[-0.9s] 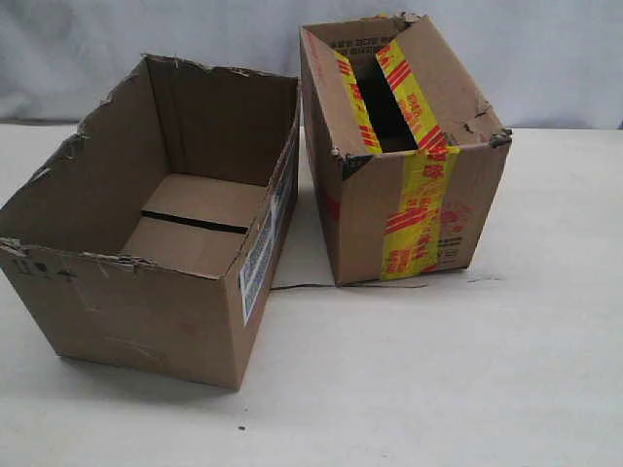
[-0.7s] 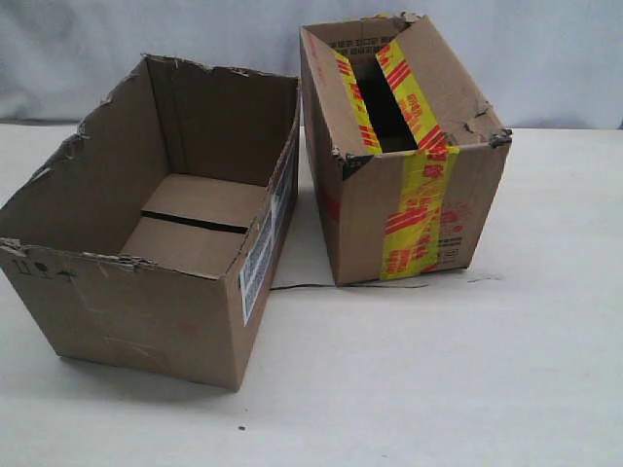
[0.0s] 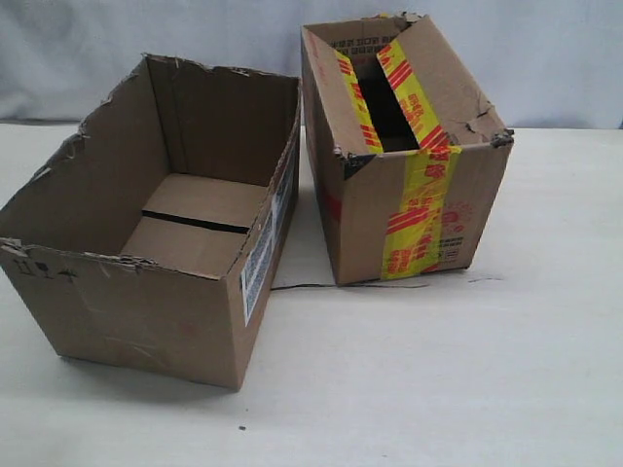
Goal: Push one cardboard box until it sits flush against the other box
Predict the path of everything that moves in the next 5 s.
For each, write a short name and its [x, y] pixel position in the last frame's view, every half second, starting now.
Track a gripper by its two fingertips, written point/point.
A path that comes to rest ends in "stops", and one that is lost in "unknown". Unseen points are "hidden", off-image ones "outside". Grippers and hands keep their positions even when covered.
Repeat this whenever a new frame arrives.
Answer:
open-top plain cardboard box: [164, 226] [164, 226] [175, 223] [195, 211] [225, 189] [238, 175] [245, 163] [253, 152] stops
cardboard box with yellow tape: [399, 151] [399, 151] [399, 151] [405, 150] [417, 147] [422, 146] [426, 146] stops
black robot gripper: outside [7, 288]/[10, 305] [54, 275]/[56, 292] [94, 251]/[96, 267] [139, 217]/[140, 234] [157, 193]/[158, 208] [169, 171]/[170, 185] [180, 149]/[181, 162] outside outside outside

